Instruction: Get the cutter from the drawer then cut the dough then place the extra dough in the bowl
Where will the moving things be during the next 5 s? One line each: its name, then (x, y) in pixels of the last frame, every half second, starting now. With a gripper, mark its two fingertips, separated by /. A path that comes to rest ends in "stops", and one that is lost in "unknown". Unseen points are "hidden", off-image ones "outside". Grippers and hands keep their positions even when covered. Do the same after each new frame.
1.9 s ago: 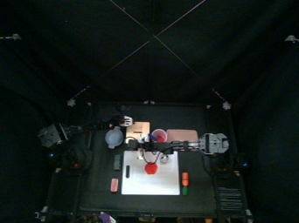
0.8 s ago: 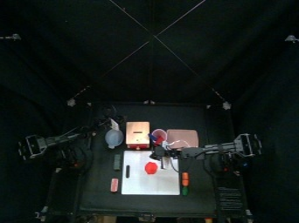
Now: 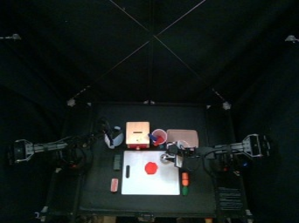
round metal dough cutter: (164, 159) (164, 159) (157, 158) (153, 164) (152, 166) stops
left gripper: (121, 133)/(119, 130) (121, 133)/(119, 130) (121, 133)/(119, 130) (121, 133)/(119, 130) (121, 133)/(119, 130) (121, 133)/(119, 130) (121, 133)/(119, 130) (121, 136)/(120, 133) (122, 143)/(121, 141) (129, 152)/(129, 148) (137, 161)/(138, 155)
right gripper: (164, 158)/(166, 149) (163, 158)/(164, 155) (156, 157)/(157, 154) (153, 165)/(153, 162) (152, 167)/(152, 164) (152, 167)/(152, 164) (151, 167)/(152, 164) (153, 168)/(154, 162) (156, 168)/(156, 160) stops

